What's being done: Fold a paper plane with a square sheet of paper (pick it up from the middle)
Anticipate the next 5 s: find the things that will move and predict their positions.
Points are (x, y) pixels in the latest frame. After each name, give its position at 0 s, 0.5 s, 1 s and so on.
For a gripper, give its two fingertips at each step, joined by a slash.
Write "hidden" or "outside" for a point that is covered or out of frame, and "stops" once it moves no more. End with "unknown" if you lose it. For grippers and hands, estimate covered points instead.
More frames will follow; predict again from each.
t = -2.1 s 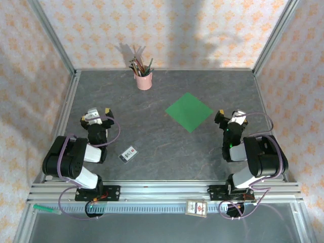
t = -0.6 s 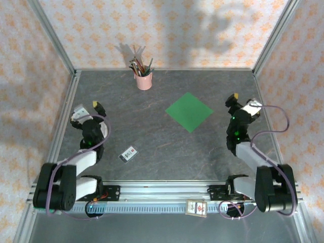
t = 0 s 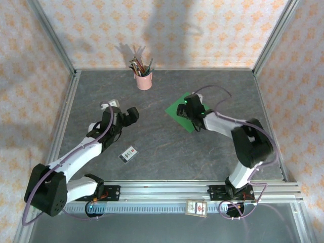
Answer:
green square paper sheet: (189, 112) (188, 112) (164, 128) (162, 131) (162, 131) (162, 131) (162, 131) (162, 130) (165, 128) (172, 127) (171, 136)
robot's left gripper: (119, 117)/(134, 110) (121, 118)/(137, 113) (120, 120)/(136, 114) (152, 126)/(169, 124) (156, 129)/(173, 129) (154, 128)/(170, 128) (155, 127)/(171, 128) (155, 127)/(169, 127) (159, 126)/(167, 127) (169, 119)/(172, 118) (168, 132)/(171, 131)
robot's right gripper: (182, 109)/(196, 112) (180, 110)/(192, 110) (156, 127)/(168, 124) (191, 102)/(205, 105) (195, 103)/(210, 107) (194, 103)/(210, 108) (194, 104)/(210, 108) (194, 104)/(210, 108) (194, 104)/(209, 108) (196, 100)/(213, 105) (179, 119)/(190, 120)

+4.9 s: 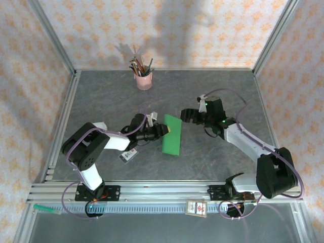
green square paper sheet: (172, 135) (170, 140) (170, 140) (170, 140) (168, 140) (167, 140) (166, 139) (165, 138) stops
robot's left gripper: (168, 131)/(170, 130) (166, 136)/(168, 134) (165, 137)/(168, 135) (164, 136)/(171, 134) (162, 136)/(167, 135) (161, 136)/(165, 135) (160, 135)/(166, 134) (157, 134)/(165, 133) (155, 133)/(161, 133) stops
robot's right gripper: (182, 114)/(195, 115) (175, 127)/(179, 128) (173, 131)/(175, 132) (172, 131)/(174, 131) (172, 131)/(174, 131) (172, 128)/(176, 129) (171, 126)/(176, 126) (172, 127)/(177, 128) stops

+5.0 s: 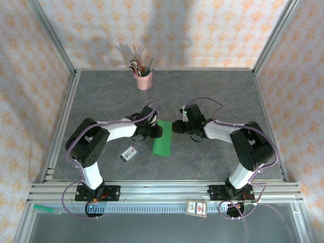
robot's right gripper: (173, 128)/(178, 128) (171, 127)/(175, 127) (170, 126)/(173, 127) (170, 126)/(173, 127) (170, 126)/(173, 127) (170, 126)/(173, 127) (170, 126)/(173, 126) (170, 126)/(173, 126) (169, 125)/(173, 126) (169, 125)/(173, 126) (172, 120)/(175, 120)

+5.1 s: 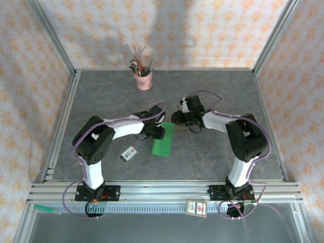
robot's left gripper: (154, 133)/(161, 135) (154, 133)/(161, 135) (154, 133)/(161, 135) (154, 133)/(161, 135) (154, 133)/(161, 135) (154, 133)/(161, 135) (154, 133)/(161, 135) (154, 133)/(161, 135) (154, 133)/(161, 135) (154, 132)/(163, 135) (153, 124)/(162, 126)
robot's right gripper: (172, 119)/(176, 120) (172, 122)/(176, 123) (168, 124)/(171, 125) (168, 129)/(171, 130) (168, 130)/(171, 131) (168, 133)/(170, 134) (167, 135)/(169, 136) stops

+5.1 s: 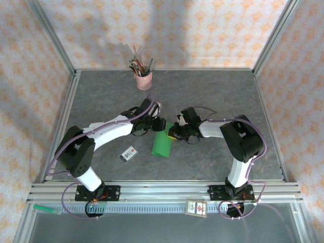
robot's left gripper: (157, 125)/(164, 125) (160, 133)/(164, 133) (158, 134)/(161, 134) (155, 139)/(159, 138) (159, 137)/(162, 136) (155, 143)/(158, 143) (154, 147)/(157, 147) (155, 146)/(158, 146) (154, 148)/(157, 148) (152, 149)/(156, 149) (160, 129)/(164, 129)

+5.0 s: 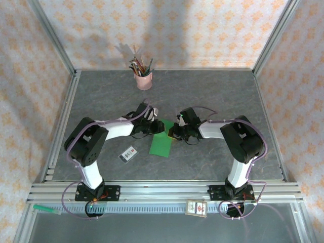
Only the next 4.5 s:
robot's left gripper: (160, 129)/(164, 129) (160, 124)/(163, 123) (160, 122)/(164, 121) (161, 119)/(165, 118) (160, 121)/(164, 119) (159, 126)/(163, 125) (155, 129)/(159, 128) (156, 133)/(160, 132) (158, 135)/(162, 134) (153, 137)/(157, 136)

